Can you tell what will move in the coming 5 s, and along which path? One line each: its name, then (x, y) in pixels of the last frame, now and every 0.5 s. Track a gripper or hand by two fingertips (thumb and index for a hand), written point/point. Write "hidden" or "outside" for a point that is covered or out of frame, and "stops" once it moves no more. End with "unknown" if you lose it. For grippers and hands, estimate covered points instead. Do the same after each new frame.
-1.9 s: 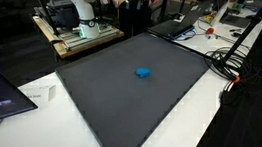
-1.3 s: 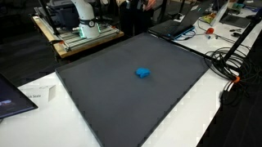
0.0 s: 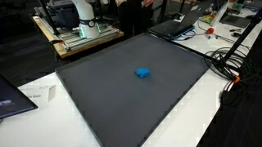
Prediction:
thin stick tool with teal tip: hidden hidden hidden (145, 4) (152, 10) (157, 19) (156, 25) (156, 26) (158, 35) (159, 43) (159, 50)
hand on the right: (143, 2)/(142, 6) (142, 1)/(140, 4) (147, 7)/(145, 10) (153, 14)/(152, 18) outside (150, 6)/(149, 10) (148, 5)/(148, 9) (152, 6)/(151, 10) stops
gripper: (142, 1)/outside (141, 0)/outside outside (144, 0)/outside (154, 5)/(156, 4) (158, 13)/(159, 13) (159, 20)/(160, 21) (159, 20)/(160, 20) (161, 29)/(162, 29) (163, 39)/(164, 40) (162, 47)/(163, 48)

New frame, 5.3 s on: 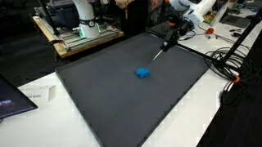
thin stick tool with teal tip: (159, 54) (158, 56) (157, 58) (159, 53) (161, 49) (161, 46) (161, 45) (164, 49) (166, 52) (162, 56) (155, 62)
gripper: (163, 49)/(163, 50) (162, 51)/(162, 52) (161, 53)/(161, 54) (165, 47)/(165, 48) (165, 44)/(166, 45) (164, 42)/(165, 42) (164, 40)/(165, 40) (167, 44)/(168, 43) (168, 47)/(170, 47) (164, 53)/(165, 52) (155, 59)/(157, 57)

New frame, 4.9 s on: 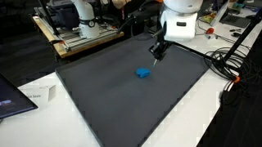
thin stick tool with teal tip: (156, 61) (153, 63) hidden hidden hidden (140, 69) (143, 70) (143, 72) (141, 73) (137, 70) (132, 68)
gripper: (156, 59)/(158, 57) (151, 63)/(153, 61) (145, 69)/(146, 67) (144, 73)/(146, 71) (137, 74)/(139, 72) (135, 69)/(137, 67) (138, 68)/(139, 67) (137, 69)/(139, 68) (138, 72)/(140, 71) (133, 74)/(135, 73) (128, 65)/(130, 64)

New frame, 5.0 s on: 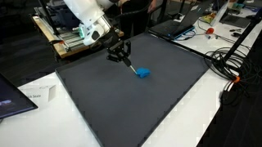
thin stick tool with teal tip: (132, 68) (132, 64) (134, 61) (134, 64) (135, 67) (136, 67) (135, 67) (133, 66) (131, 65) (134, 65) (137, 65)
hand on the right: (149, 7)/(148, 12) (150, 7)/(149, 12) (150, 7)/(149, 12) (151, 7)/(150, 11) (153, 4)/(152, 8) (152, 5)/(151, 9) stops
gripper: (128, 65)/(130, 64) (128, 59)/(129, 58) (130, 58)/(132, 57) (130, 61)/(132, 60) (131, 64)/(133, 63) (132, 65)/(134, 64) (131, 64)/(133, 63) (129, 63)/(131, 62) (127, 61)/(129, 60) (130, 56)/(132, 55) (135, 56)/(137, 55)

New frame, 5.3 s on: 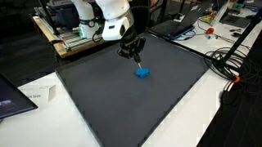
thin stick tool with teal tip: (139, 65) (138, 74) (137, 78) (138, 79) (139, 79) (140, 78) (140, 75) (140, 71) (140, 65) (143, 62) (143, 62)
gripper: (136, 61)/(138, 60) (133, 71)/(135, 70) (132, 76)/(133, 75) (133, 78)/(135, 78) (134, 78)/(136, 77) (134, 78)/(136, 77) (136, 73)/(138, 72) (137, 67)/(139, 66) (137, 61)/(139, 60) (142, 57)/(144, 56) (141, 57)/(143, 56)

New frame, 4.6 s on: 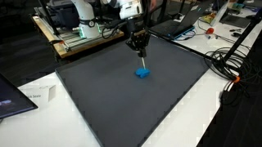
thin stick tool with teal tip: (143, 62) (143, 62) (145, 59) (147, 55) (152, 50) (156, 46) (157, 47) (162, 44) (163, 49) (164, 54) (163, 53)
gripper: (142, 57)/(143, 56) (141, 57)/(143, 56) (142, 56)/(144, 55) (147, 50)/(149, 50) (153, 44)/(154, 44) (158, 40)/(159, 40) (159, 41)/(159, 41) (164, 38)/(164, 39) (168, 45)/(168, 46) (166, 50)/(165, 51) (166, 48)/(166, 49)

